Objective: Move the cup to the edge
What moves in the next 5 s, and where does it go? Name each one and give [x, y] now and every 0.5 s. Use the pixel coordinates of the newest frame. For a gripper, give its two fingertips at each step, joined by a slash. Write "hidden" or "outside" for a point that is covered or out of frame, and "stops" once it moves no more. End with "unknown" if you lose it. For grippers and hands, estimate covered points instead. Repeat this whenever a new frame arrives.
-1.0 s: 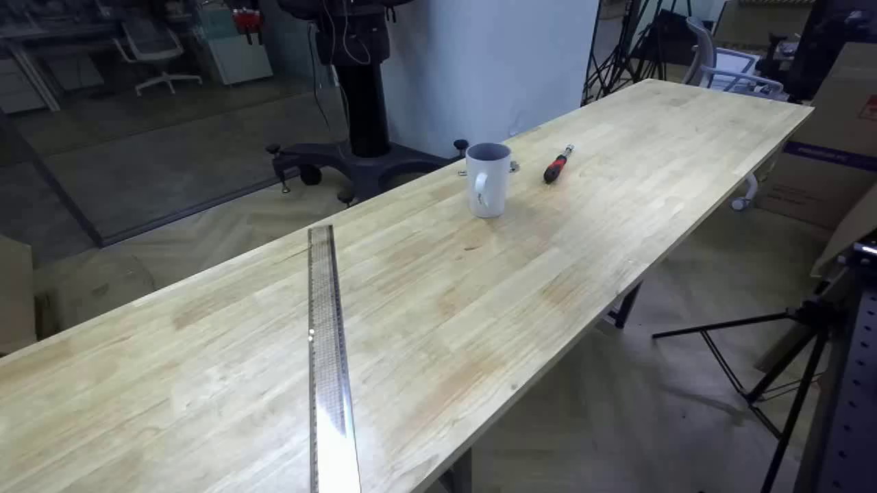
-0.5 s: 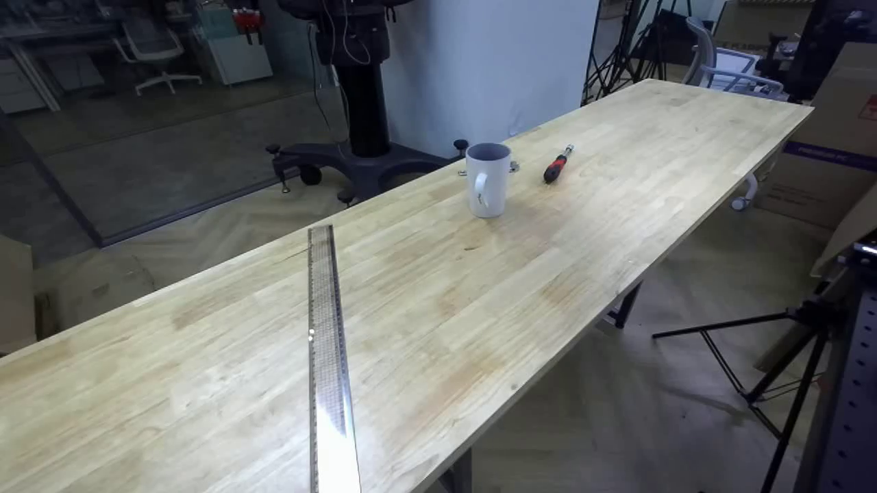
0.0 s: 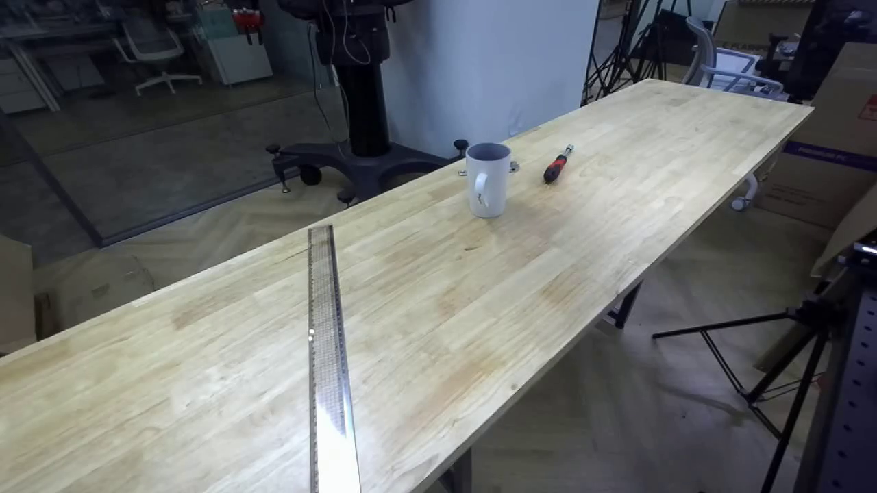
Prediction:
gripper: outside outside [547, 28]/[509, 40] [533, 62]/[497, 75] [526, 91]/[492, 104] [524, 108]/[491, 122] [525, 118]/[493, 133] [529, 141]/[498, 155] [523, 151]/[500, 162] [512, 158]/[505, 162] [514, 161]/[511, 163]

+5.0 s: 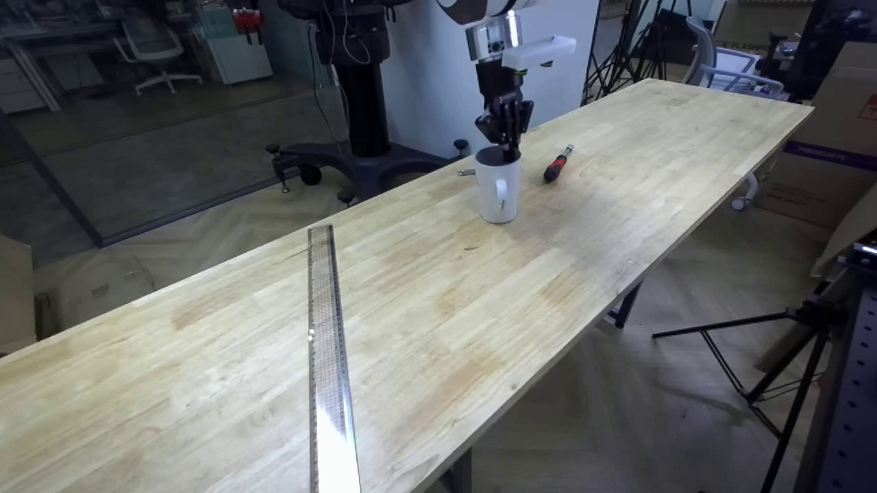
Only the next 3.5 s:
white mug: [497, 185] [514, 193] [545, 214] [584, 236] [604, 242] stops
gripper: [514, 161]/[511, 163] [532, 170]/[529, 171] [564, 189]/[560, 191] [618, 217]/[613, 219] [649, 228]/[622, 235] [660, 210]/[613, 220] [669, 173]/[612, 186] [678, 152]/[614, 165]

